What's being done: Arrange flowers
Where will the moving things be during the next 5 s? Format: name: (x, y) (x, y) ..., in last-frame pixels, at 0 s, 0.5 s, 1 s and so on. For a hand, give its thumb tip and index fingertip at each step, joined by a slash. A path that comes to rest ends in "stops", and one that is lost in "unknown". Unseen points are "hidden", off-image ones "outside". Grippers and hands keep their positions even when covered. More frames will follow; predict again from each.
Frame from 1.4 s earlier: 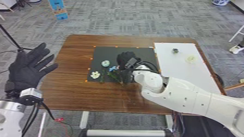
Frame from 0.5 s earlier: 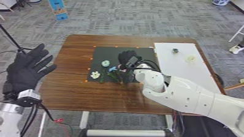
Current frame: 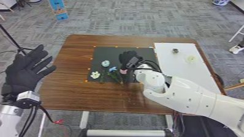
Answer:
large cream flower head: (191, 59) hidden hidden hidden hidden (187, 60) (169, 58) (151, 57) (141, 57) (141, 60) (140, 60)
right hand: (122, 68)/(120, 62) (139, 62)/(139, 51) (155, 55)/(158, 41) (169, 53)/(172, 38) (178, 57)/(181, 47) (187, 61)/(189, 56) (171, 60)/(172, 54) (154, 58)/(154, 52) (144, 57)/(144, 52) stops

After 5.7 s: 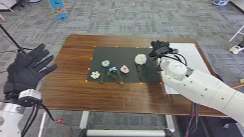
dark green flower head: (175, 51) hidden hidden hidden hidden hidden hidden (151, 71) stops
right hand: (150, 56)/(152, 43) (167, 58)/(168, 46) (173, 59)/(174, 51) (165, 60)/(165, 53) (156, 65)/(154, 58) (152, 69)/(149, 63) (152, 68)/(146, 62) (151, 66)/(143, 60) (143, 78)/(132, 73) (134, 90)/(121, 88) (135, 91)/(123, 89)

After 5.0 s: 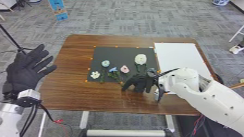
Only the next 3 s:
left hand: (56, 67)/(53, 57) (56, 67)/(53, 57) (56, 66)/(53, 56) (56, 66)/(53, 56) (57, 66)/(53, 56) (59, 67)/(55, 57) (62, 68)/(58, 58)
right hand: (135, 91)/(123, 89) (133, 90)/(121, 89) (132, 87)/(122, 86) (131, 83)/(122, 81) (128, 76)/(119, 68) (149, 65)/(144, 54) (172, 66)/(174, 57)

